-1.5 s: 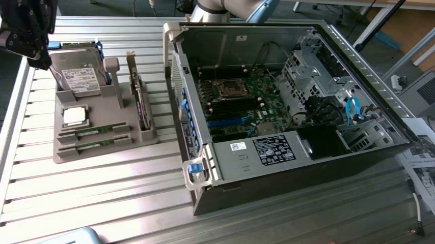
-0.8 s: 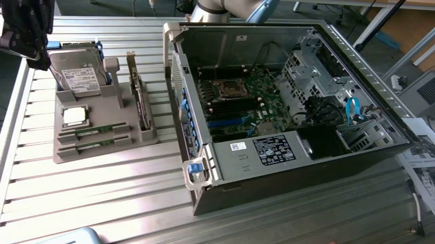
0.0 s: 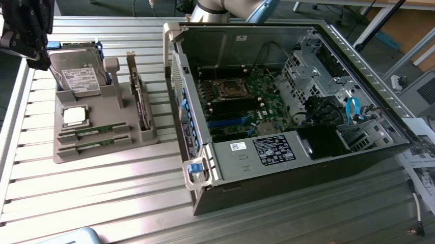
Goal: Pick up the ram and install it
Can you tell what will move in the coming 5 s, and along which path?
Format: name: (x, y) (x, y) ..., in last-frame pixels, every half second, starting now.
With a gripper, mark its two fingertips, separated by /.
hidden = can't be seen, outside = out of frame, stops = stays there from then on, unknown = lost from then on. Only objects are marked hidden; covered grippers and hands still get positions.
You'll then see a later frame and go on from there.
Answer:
gripper: (42, 65)/(42, 65) (42, 65)/(42, 65) (42, 65)/(42, 65) (42, 66)/(42, 66) (42, 66)/(42, 66) (41, 67)/(41, 67) (41, 68)/(41, 68) (41, 69)/(41, 69) (43, 69)/(43, 69) (47, 69)/(47, 69) (51, 69)/(51, 70)

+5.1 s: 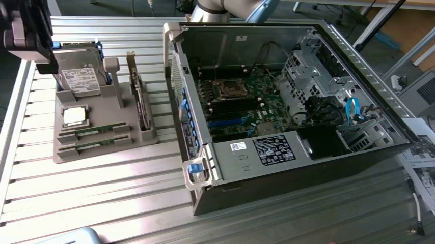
gripper: (51, 69)/(51, 70) (55, 69)/(55, 70) (56, 70)/(56, 70) (58, 69)/(58, 70) (58, 69)/(58, 70) (59, 69)/(59, 70) (59, 69)/(59, 70) (61, 69)/(61, 70) stops

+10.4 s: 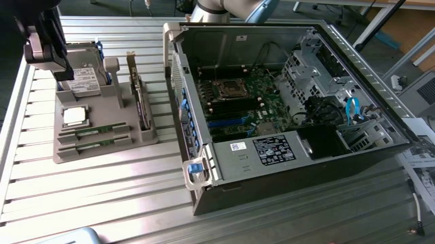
gripper: (67, 76)/(67, 76) (68, 77)/(68, 77) (68, 78)/(68, 78) (69, 79)/(69, 79) (70, 80)/(70, 80) (70, 81)/(70, 82) (71, 83)/(71, 83) (71, 84)/(71, 84) (72, 86)/(72, 86) stops

